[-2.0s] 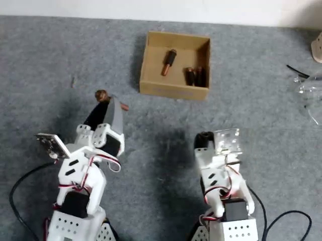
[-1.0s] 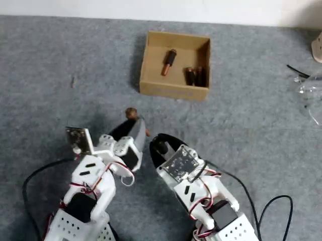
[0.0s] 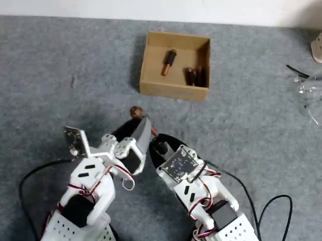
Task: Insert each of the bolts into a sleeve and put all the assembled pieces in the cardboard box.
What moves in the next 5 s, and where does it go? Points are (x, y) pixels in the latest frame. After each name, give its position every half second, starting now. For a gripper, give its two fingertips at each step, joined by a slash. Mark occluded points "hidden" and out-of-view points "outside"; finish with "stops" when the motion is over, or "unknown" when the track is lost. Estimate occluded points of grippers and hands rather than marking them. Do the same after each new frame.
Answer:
copper bolt: (143, 120) (145, 123) (148, 128) (154, 138) (161, 143) (165, 143) (168, 141) (175, 136) (183, 133) (185, 113) (185, 91)
black sleeve: (161, 147) (161, 147) (162, 147) (162, 147) (164, 146) (165, 145) (168, 142) (175, 137) (183, 134) (185, 114) (185, 92)
left gripper: (140, 118)/(147, 115) (142, 120)/(149, 117) (145, 124)/(152, 122) (149, 133)/(157, 131) (148, 137)/(167, 138) (128, 128)/(158, 125) (110, 119)/(126, 116) (108, 119)/(111, 120) (106, 118)/(109, 119) (104, 116)/(106, 116) (103, 115)/(105, 115)
right gripper: (150, 142)/(159, 135) (151, 142)/(160, 135) (152, 142)/(160, 135) (152, 142)/(160, 135) (153, 140)/(163, 134) (155, 139)/(164, 132) (158, 137)/(168, 129) (166, 131)/(177, 124) (174, 127)/(185, 121) (177, 109)/(188, 104) (178, 84)/(189, 80)

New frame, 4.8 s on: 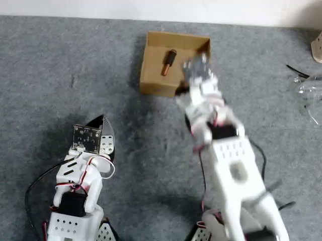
copper bolt: (185, 91) hidden hidden hidden hidden hidden (185, 77) stops
black sleeve: (185, 92) hidden hidden hidden hidden hidden (183, 76) stops
right gripper: (177, 90)/(188, 85) (180, 76)/(191, 73) (180, 73)/(191, 70) (179, 77)/(190, 73) (179, 78)/(194, 73) (184, 72)/(204, 66) (191, 63)/(217, 56) (192, 79)/(224, 72) (200, 117)/(228, 112) (207, 132)/(229, 130) (212, 143)/(227, 142)

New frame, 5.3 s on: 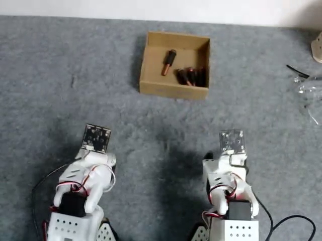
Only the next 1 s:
left gripper: (99, 145)/(102, 146) (94, 168)/(97, 168) (94, 168)/(97, 168)
right gripper: (210, 153)/(219, 152) (209, 169)/(216, 169) (209, 170)/(216, 169)

